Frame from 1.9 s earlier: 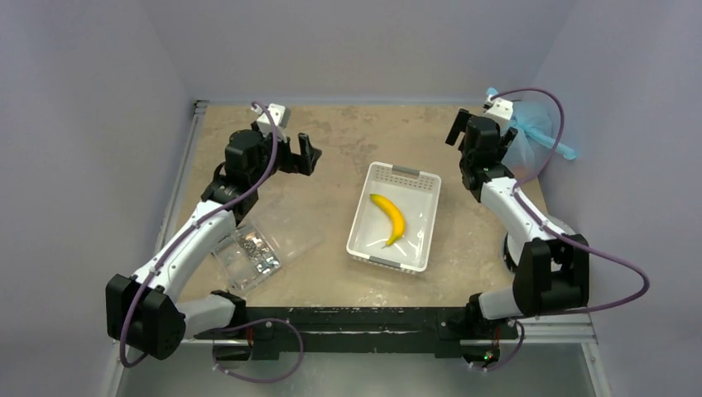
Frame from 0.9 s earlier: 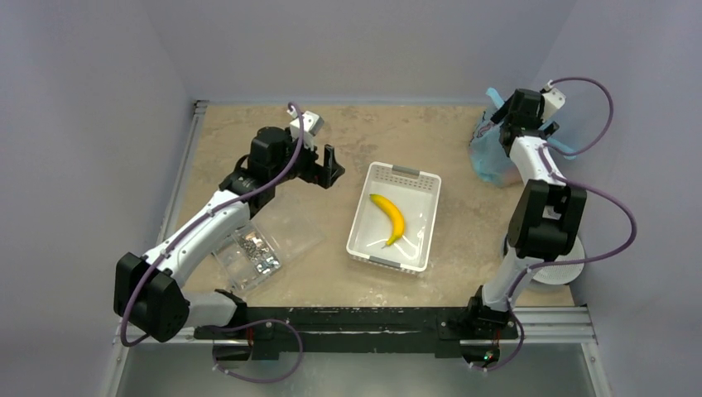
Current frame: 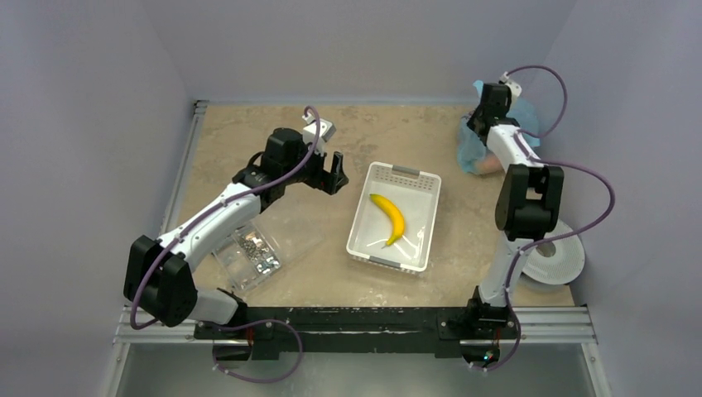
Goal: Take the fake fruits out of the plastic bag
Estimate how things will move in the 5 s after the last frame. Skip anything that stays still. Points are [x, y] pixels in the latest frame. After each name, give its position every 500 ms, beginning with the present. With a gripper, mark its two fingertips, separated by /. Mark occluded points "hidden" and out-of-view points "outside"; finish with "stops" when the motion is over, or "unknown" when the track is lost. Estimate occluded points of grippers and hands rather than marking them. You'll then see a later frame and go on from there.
blue plastic bag of fruits: [496, 134] [434, 129] [374, 133] [361, 134] [359, 135] stops
robot's left gripper: [325, 168]/[348, 180] [327, 171]/[349, 186] [320, 167]/[343, 181] [308, 157]/[332, 170] [316, 135]/[338, 137] [340, 124]/[362, 127] [349, 138]/[349, 138] [351, 141]/[351, 141] [336, 145]/[336, 145] [331, 149]/[334, 149] [325, 118]/[342, 128]
robot's right gripper: [476, 123]/[476, 123] [411, 110]/[411, 110] [342, 115]/[342, 115] [358, 125]/[358, 125] [335, 139]/[346, 142] [379, 96]/[397, 97] [359, 107]/[373, 110] [360, 110]/[360, 110] [384, 103]/[384, 103] [392, 112]/[392, 112] [387, 113]/[400, 117]

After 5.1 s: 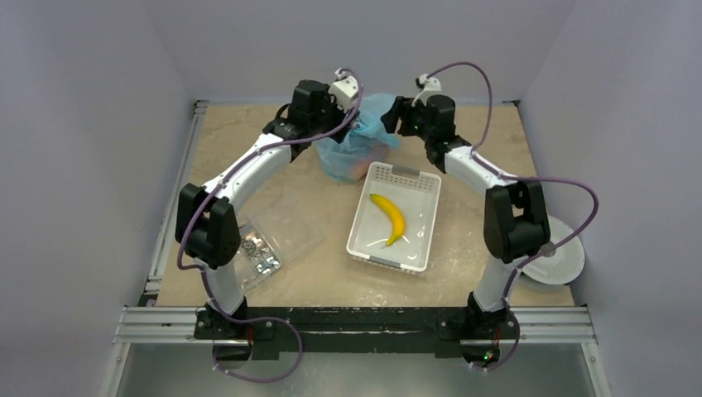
blue plastic bag of fruits: [356, 139] [356, 139] [354, 139] [351, 138] [351, 138] [351, 138] [370, 136] stops
robot's left gripper: [335, 113]/[350, 126] [353, 114]/[359, 127] [356, 123]/[359, 130] [354, 129]/[354, 129] [353, 130]/[353, 130] [347, 128]/[347, 128] [311, 100]/[311, 100] [355, 85]/[372, 97] [358, 111]/[370, 124] [361, 122]/[362, 122] [361, 119]/[361, 119]
robot's right gripper: [382, 117]/[398, 116] [393, 145]/[409, 128] [379, 140]/[391, 119] [364, 141]/[372, 120] [358, 143]/[361, 124] [357, 131]/[357, 131] [404, 106]/[404, 106] [386, 115]/[386, 115] [383, 118]/[383, 118] [382, 114]/[386, 110] [379, 111]/[385, 106]

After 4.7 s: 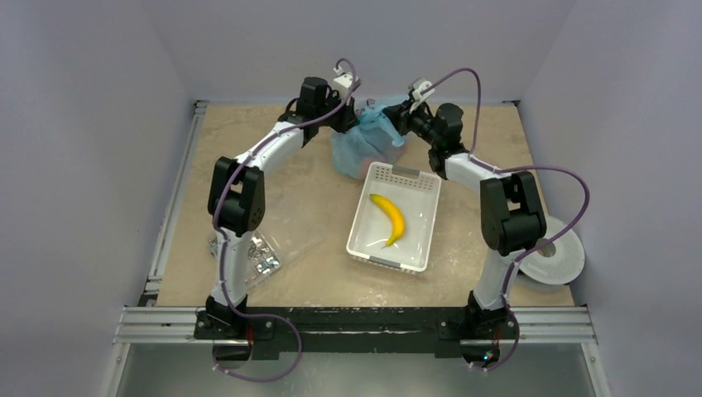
blue plastic bag of fruits: [367, 139] [369, 140] [360, 140] [359, 140] stops
robot's left gripper: [359, 120]/[360, 121] [360, 119]/[360, 119] [332, 106]/[333, 106] [333, 124]/[348, 129] [353, 112]/[373, 134] [355, 123]/[355, 123] [358, 124]/[380, 149] [372, 124]/[372, 124] [345, 106]/[345, 106] [339, 114]/[359, 120] [360, 124]/[370, 107]
robot's right gripper: [384, 109]/[384, 109] [382, 105]/[382, 105] [403, 113]/[403, 113] [398, 115]/[398, 115] [396, 111]/[396, 111] [394, 118]/[398, 117] [388, 118]/[389, 118] stops

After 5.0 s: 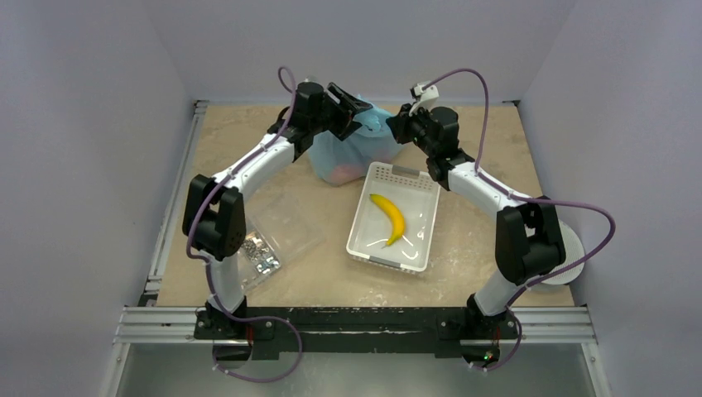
blue plastic bag of fruits: [353, 141] [351, 145] [353, 145] [352, 147] [352, 140] [352, 123] [353, 121] [354, 129] [349, 129] stops
robot's left gripper: [362, 122]/[371, 106] [356, 123]/[356, 123] [342, 123]/[342, 123] [346, 130]/[346, 130] [340, 114]/[340, 114] [308, 90]/[308, 90] [329, 142]/[329, 141] [310, 130]/[329, 127] [299, 95]/[320, 98] [296, 76]/[319, 81] [287, 90]/[310, 93]
robot's right gripper: [386, 119]/[387, 119] [392, 128]/[392, 128] [393, 127]/[404, 126] [361, 119]/[382, 104] [376, 80]/[376, 80] [402, 16]/[402, 16] [386, 53]/[410, 53] [397, 73]/[426, 81] [373, 105]/[393, 121] [347, 95]/[363, 117] [354, 99]/[362, 114]

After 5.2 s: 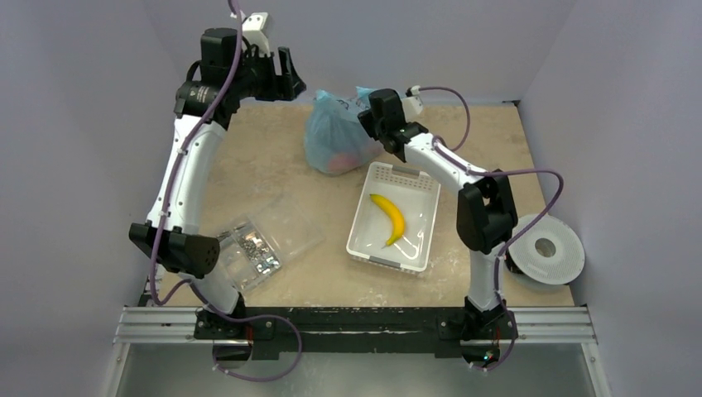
robot's left gripper: [282, 86]/[305, 87] [302, 75]/[322, 74] [324, 94]/[346, 94] [328, 96]/[361, 103] [340, 96]/[348, 96] [317, 137]/[317, 137] [317, 143]/[317, 143] [319, 147]/[319, 147] [321, 147]/[321, 147] [322, 147]/[322, 147] [302, 92]/[302, 92]
robot's right gripper: [360, 114]/[362, 117] [362, 120]/[362, 120] [362, 131]/[362, 131] [364, 134]/[364, 134] [367, 133]/[367, 133] [369, 150]/[369, 150] [379, 128]/[402, 124] [369, 119]/[382, 93] [357, 142]/[363, 115] [349, 125]/[350, 120] [408, 44]/[408, 44]

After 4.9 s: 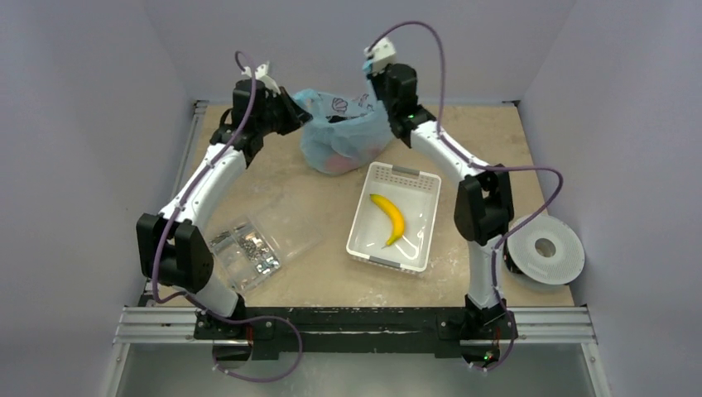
blue plastic bag of fruits: [347, 130] [354, 129] [361, 136] [364, 147] [365, 153] [366, 155] [367, 154] [359, 145] [357, 144] [357, 149] [361, 152]
robot's left gripper: [312, 116]/[312, 116] [296, 48]/[296, 48] [321, 151]/[321, 151] [318, 182]/[318, 182] [319, 191]/[319, 191] [323, 186]/[323, 186] [323, 186]/[323, 186] [322, 170]/[322, 170] [317, 134]/[317, 134] [314, 181]/[314, 181] [316, 181]/[318, 180]
robot's right gripper: [379, 72]/[379, 72] [419, 8]/[419, 8] [423, 107]/[423, 107] [420, 121]/[433, 123] [409, 109]/[443, 112] [359, 151]/[365, 150] [349, 172]/[349, 172] [355, 129]/[355, 129] [354, 115]/[354, 115] [341, 146]/[349, 143] [350, 162]/[363, 156]

